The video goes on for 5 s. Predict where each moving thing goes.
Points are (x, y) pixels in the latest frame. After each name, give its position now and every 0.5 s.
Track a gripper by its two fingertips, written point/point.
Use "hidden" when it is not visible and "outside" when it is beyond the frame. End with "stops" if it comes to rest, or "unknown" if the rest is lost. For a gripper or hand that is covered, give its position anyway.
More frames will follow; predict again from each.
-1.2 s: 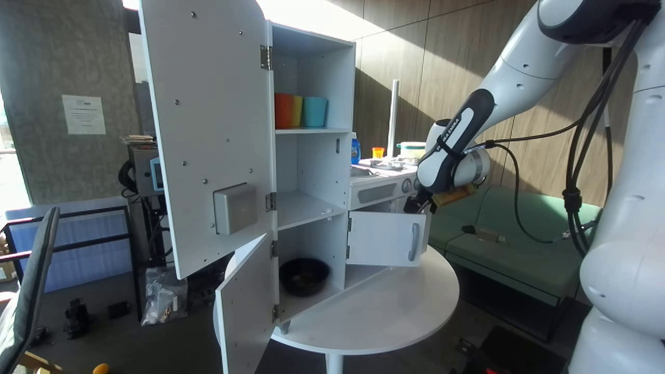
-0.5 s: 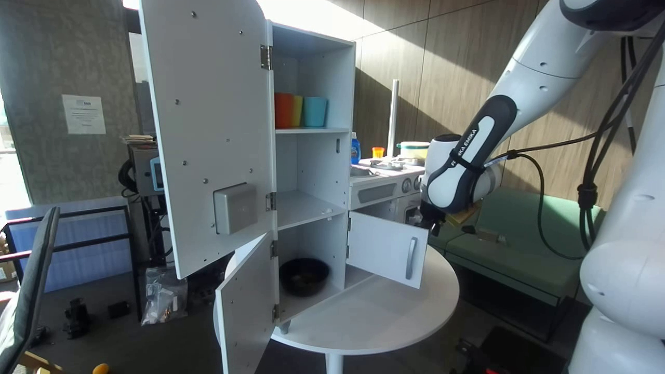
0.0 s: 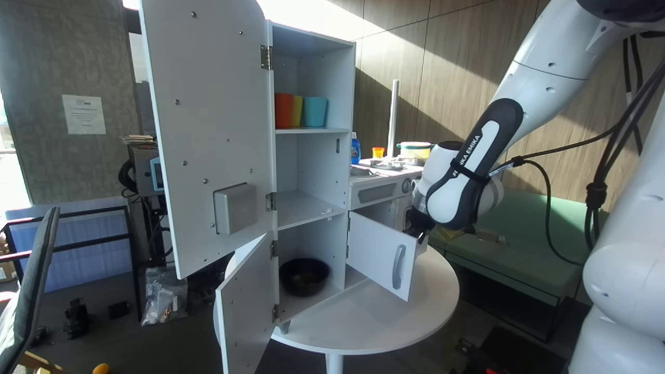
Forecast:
small white cabinet door with grey handle: (381, 255) (360, 260) (340, 259) (331, 258) stops
gripper: (418, 242)/(402, 255) (391, 240)/(373, 252) (411, 225)/(393, 236) (421, 205)/(411, 222) (423, 190)/(418, 208) (424, 194)/(422, 213) (422, 196)/(421, 215) stops

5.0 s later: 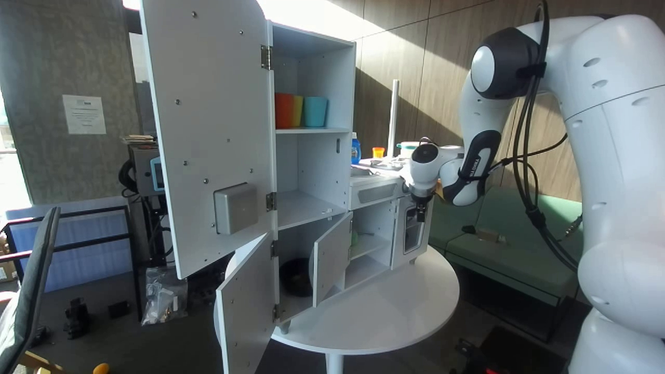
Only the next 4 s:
white toy oven door with window: (412, 229) (419, 235) (423, 236) (423, 236) (423, 236) (423, 236) (423, 236) (428, 236) (436, 237)
gripper: (421, 199)/(421, 219) (435, 200)/(435, 219) (448, 174)/(445, 195) (442, 180)/(436, 200) (429, 168)/(423, 189) (413, 179)/(407, 200) (407, 199)/(400, 218) (418, 203)/(408, 221) (442, 204)/(429, 220)

